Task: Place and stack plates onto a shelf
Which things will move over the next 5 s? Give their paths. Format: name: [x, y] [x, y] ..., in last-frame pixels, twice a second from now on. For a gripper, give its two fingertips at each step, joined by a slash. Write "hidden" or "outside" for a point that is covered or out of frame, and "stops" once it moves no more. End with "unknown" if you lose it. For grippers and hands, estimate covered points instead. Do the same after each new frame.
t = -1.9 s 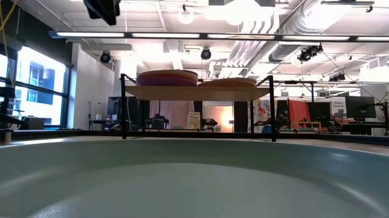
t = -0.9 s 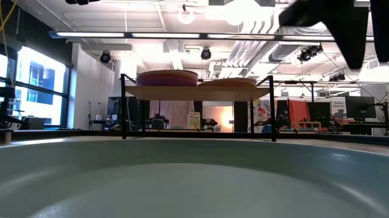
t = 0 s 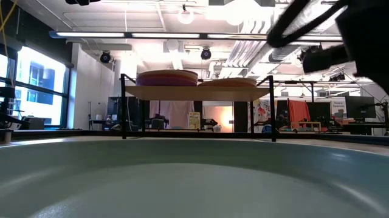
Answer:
peach plate: hidden hidden hidden hidden hidden [361, 45] [301, 46] [253, 57] [231, 62] [228, 63] [228, 68]
robot's left gripper: [83, 3]/outside [84, 3]/outside [84, 3]/outside [83, 3]/outside [84, 3]/outside [102, 13]/[99, 2] [121, 26]/[119, 18] [140, 44]/[141, 41] [145, 58]/[147, 57] [144, 63]/[146, 62] [144, 63]/[146, 62]
robot's right gripper: outside outside outside outside outside [369, 46]/[369, 46] [299, 34]/[299, 34] [271, 48]/[271, 48] [254, 58]/[254, 58] [252, 61]/[252, 61] [254, 64]/[254, 64]

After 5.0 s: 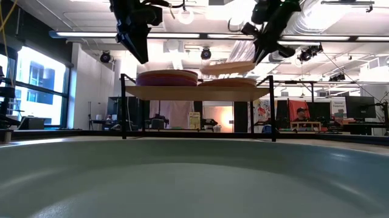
peach plate: [228, 68] [227, 74] [227, 76] [227, 78] stops
robot's left gripper: [144, 63]/[146, 62] [144, 63]/[146, 61] [144, 63]/[146, 61] [144, 63]/[146, 61] [144, 63]/[146, 61] [144, 63]/[146, 61] [144, 63]/[146, 61] [144, 62]/[146, 60] [122, 61]/[123, 58] [89, 52]/[87, 48] [62, 37]/[57, 31]
robot's right gripper: [254, 64]/[254, 64] [254, 72]/[254, 72] [253, 80]/[253, 80] [250, 81]/[250, 81] [250, 81]/[250, 81] [246, 79]/[251, 81] [245, 76]/[251, 79] [245, 63]/[251, 67] [249, 41]/[255, 47] [259, 22]/[267, 30] [258, 46]/[267, 55]

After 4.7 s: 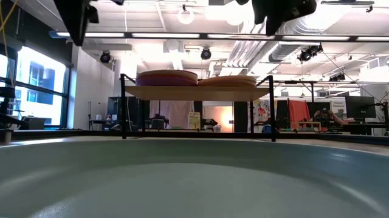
pale green plate: [191, 183] [191, 182] [191, 181] [191, 180] [206, 167] [222, 154] [223, 119] [220, 79] [217, 39] [226, 56] [229, 65]
robot's left gripper: [80, 46]/[77, 42] [48, 31]/[42, 24] [38, 22]/[30, 14] [40, 21]/[32, 12] [43, 22]/[36, 13] [49, 23]/[42, 15] [58, 25]/[52, 18] [73, 29]/[69, 24] [104, 43]/[104, 41] [126, 56]/[128, 56] [133, 63]/[136, 63]
robot's right gripper: [260, 25]/[268, 34] [261, 66]/[270, 74] [257, 116]/[267, 121] [264, 162]/[273, 162] [274, 162]/[274, 162] [258, 112]/[258, 112] [246, 71]/[246, 71] [244, 41]/[244, 41] [242, 47]/[242, 47] [248, 60]/[248, 60] [250, 70]/[250, 70]

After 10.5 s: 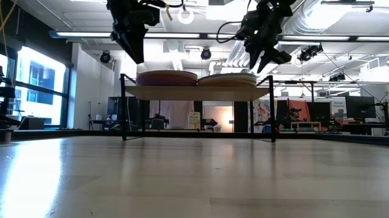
robot's left gripper: [139, 63]/[142, 63] [125, 43]/[128, 41] [98, 17]/[101, 12] [93, 35]/[94, 30] [105, 52]/[104, 46] [106, 76]/[103, 70] [107, 85]/[104, 81] [108, 88]/[106, 83] stops
robot's right gripper: [251, 69]/[256, 73] [246, 51]/[249, 55] [250, 8]/[251, 14] [269, 28]/[269, 34] [288, 27]/[285, 34] [298, 26]/[295, 33] [304, 30]/[300, 37] [295, 54]/[295, 59] [291, 74]/[291, 79] [296, 90]/[296, 94] [297, 90]/[296, 94]

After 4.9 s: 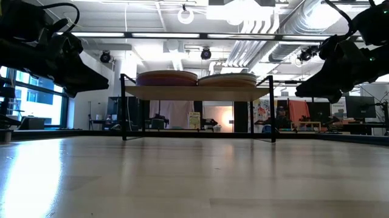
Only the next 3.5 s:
robot's left gripper: [109, 87]/[108, 83] [109, 78]/[108, 74] [107, 60]/[106, 54] [104, 55]/[101, 48] stops
robot's right gripper: [297, 90]/[296, 94] [297, 89]/[296, 93] [299, 61]/[297, 66] stops

